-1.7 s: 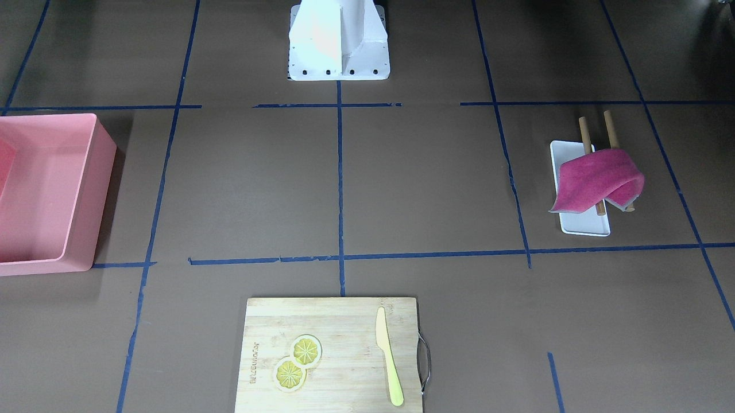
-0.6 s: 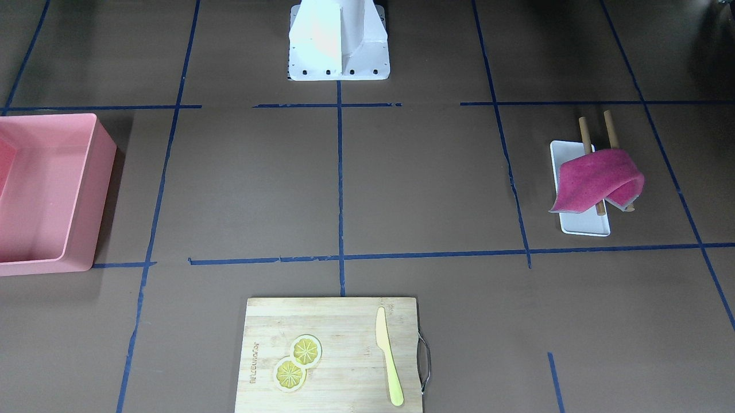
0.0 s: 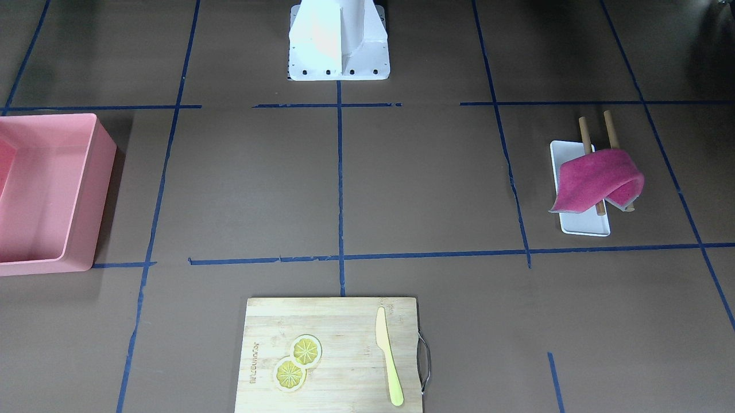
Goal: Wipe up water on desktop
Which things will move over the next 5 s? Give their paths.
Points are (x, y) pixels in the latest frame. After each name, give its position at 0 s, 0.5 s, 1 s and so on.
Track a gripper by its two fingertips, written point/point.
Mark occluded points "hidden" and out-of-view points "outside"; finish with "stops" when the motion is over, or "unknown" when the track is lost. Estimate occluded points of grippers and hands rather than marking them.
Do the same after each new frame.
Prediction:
pink cloth: (597, 180) (597, 180) (597, 180) (600, 181) (601, 182) (561, 183) (478, 184) (403, 183) (380, 183) (356, 182) (336, 179)
robot's left gripper: outside (675, 157)/(632, 157) (640, 163)/(600, 164) (631, 165)/(602, 166) (619, 165)/(617, 165) (591, 165)/(589, 165) (487, 158)/(485, 158) (403, 163)/(402, 163) (376, 173)/(375, 174) (358, 165)/(357, 166) (342, 154)/(341, 155)
robot's right gripper: outside outside outside outside outside (5, 181)/outside (110, 178)/(66, 196) (221, 158)/(180, 177) (290, 132)/(249, 154) (330, 116)/(290, 140) (336, 115)/(298, 138)

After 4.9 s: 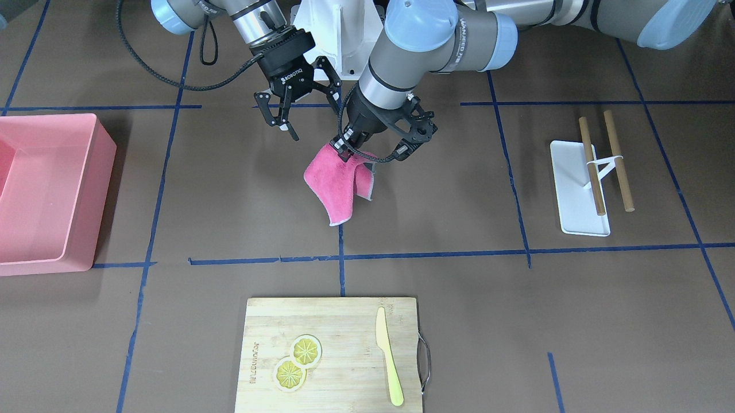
pink cloth: (338, 181) (331, 170) (325, 158) (323, 153) (327, 153) (311, 152) (278, 152) (225, 157) (232, 165) (274, 170) (268, 169)
robot's left gripper: (345, 156)/(343, 157) (334, 142)/(332, 143) (325, 130)/(324, 131) (324, 129)/(323, 130) (324, 129)/(322, 130) (340, 127)/(320, 137) (385, 149)/(358, 162) (415, 165)/(387, 177) (469, 184)/(438, 192) (559, 193)/(526, 198) (652, 187)/(613, 191)
robot's right gripper: (336, 114)/(298, 138) (335, 117)/(298, 139) (337, 115)/(301, 137) (336, 118)/(310, 135) (325, 127)/(323, 129) (319, 130)/(317, 131) (286, 131)/(284, 132) (218, 142)/(216, 142) (219, 156)/(217, 156) (307, 164)/(305, 164) (259, 162)/(257, 162)

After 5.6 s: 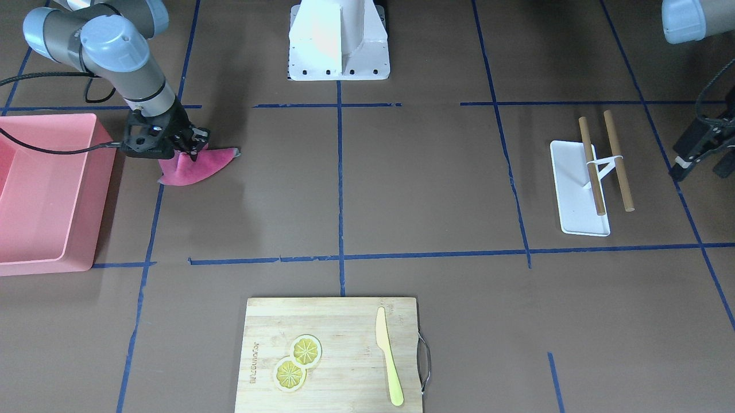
pink cloth: (195, 165) (242, 165) (284, 165) (209, 168) (135, 170) (73, 169) (14, 166) (40, 198) stops
robot's left gripper: (714, 176)/(673, 179) (734, 171)/(690, 171) outside/(711, 155) outside outside outside outside outside outside outside outside
robot's right gripper: (194, 157)/(192, 156) (277, 154)/(275, 154) (287, 157)/(285, 156) (214, 160)/(212, 160) (134, 158)/(132, 158) (11, 152)/(8, 152) outside (2, 166)/outside outside outside outside

